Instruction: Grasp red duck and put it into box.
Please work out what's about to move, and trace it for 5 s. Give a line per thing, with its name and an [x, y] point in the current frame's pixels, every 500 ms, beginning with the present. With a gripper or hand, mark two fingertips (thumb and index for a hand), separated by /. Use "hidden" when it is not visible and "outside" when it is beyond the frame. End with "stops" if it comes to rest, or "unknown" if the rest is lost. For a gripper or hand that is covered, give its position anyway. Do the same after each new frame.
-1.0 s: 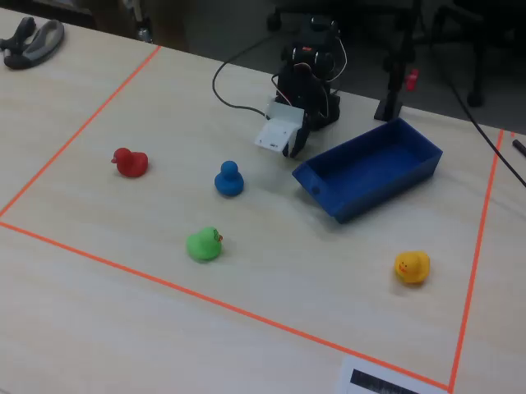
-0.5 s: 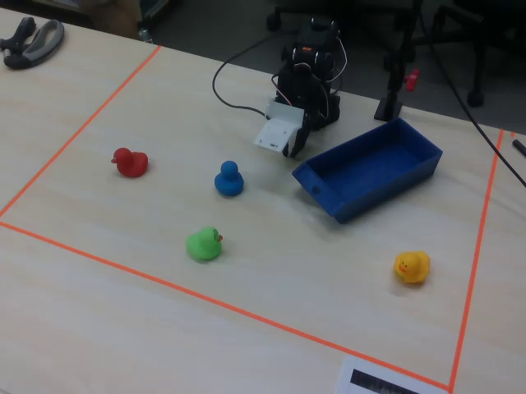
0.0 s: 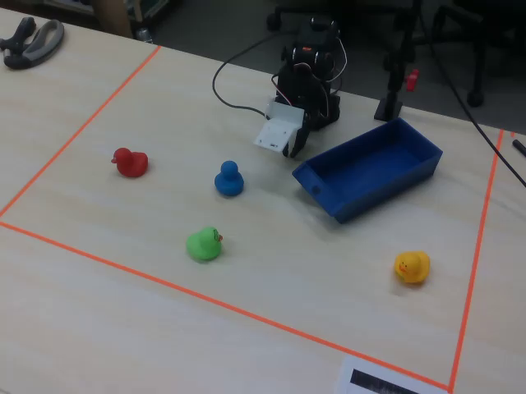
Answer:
human hand: outside outside outside outside outside outside outside [522, 185]/[524, 192] [519, 209]/[524, 211] [514, 217]/[524, 225] [518, 225]/[524, 233]
gripper: [288, 157]/[288, 157] [288, 157]/[288, 157] [288, 157]/[288, 157] [288, 157]/[288, 157] [239, 125]/[240, 125] [163, 97]/[170, 108] [128, 125]/[139, 146] [105, 136]/[113, 160] [109, 145]/[116, 169] [117, 153]/[122, 175] [119, 161]/[120, 164]

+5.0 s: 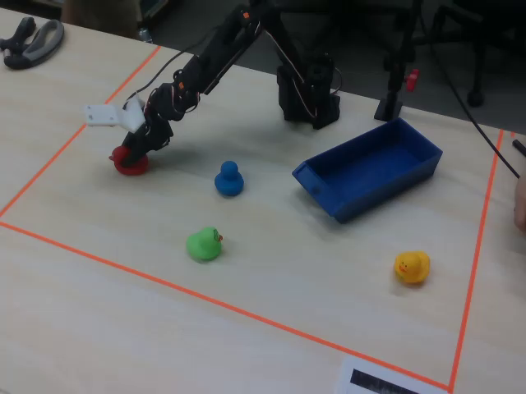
red rubber duck: [130, 161] [131, 145] [250, 142] [351, 141] [368, 144] [370, 160] stops
gripper: [119, 161]/[120, 164] [117, 150]/[117, 153] [265, 147]/[267, 149] [346, 146]/[350, 149] [357, 142]/[363, 146] [336, 144]/[348, 150] [258, 125]/[258, 125] [241, 143]/[241, 143] [264, 160]/[264, 160] [279, 155]/[280, 155] [279, 155]/[282, 157]

